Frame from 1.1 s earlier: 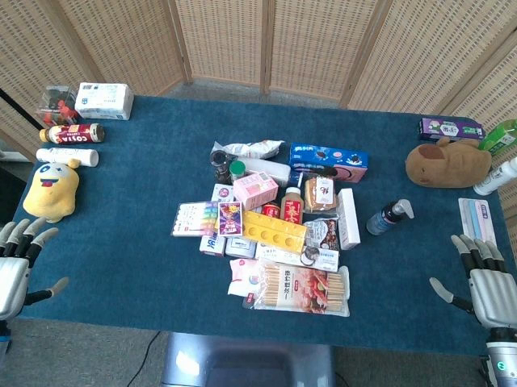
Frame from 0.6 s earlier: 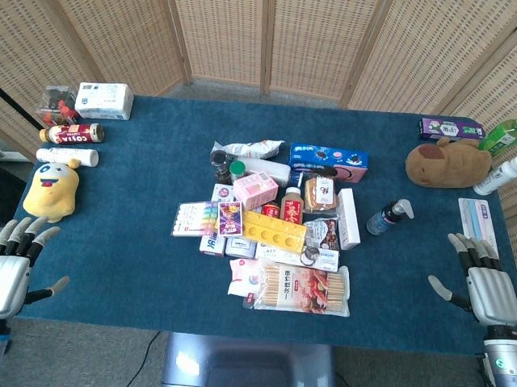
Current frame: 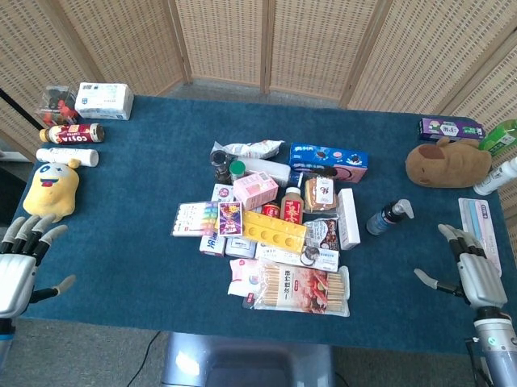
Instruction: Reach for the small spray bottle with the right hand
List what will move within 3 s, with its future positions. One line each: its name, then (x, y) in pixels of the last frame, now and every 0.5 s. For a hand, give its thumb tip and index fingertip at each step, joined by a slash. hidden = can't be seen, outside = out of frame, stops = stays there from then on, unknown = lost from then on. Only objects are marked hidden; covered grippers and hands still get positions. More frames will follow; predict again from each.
small dark spray bottle with blue label: (389, 217) (389, 217) (388, 216) (385, 214) (388, 213) (395, 212) (397, 199)
left robot hand: (74, 277)/(66, 227) (74, 276)/(65, 226) (71, 277)/(64, 227) (64, 279)/(55, 229) (54, 281)/(42, 231) (57, 281)/(44, 232) (64, 285)/(54, 235)
right robot hand: (415, 270)/(439, 226) (400, 256)/(422, 210) (384, 242)/(399, 198) (369, 229)/(390, 184) (367, 221)/(385, 184) (380, 213)/(393, 199) (384, 202)/(397, 184)

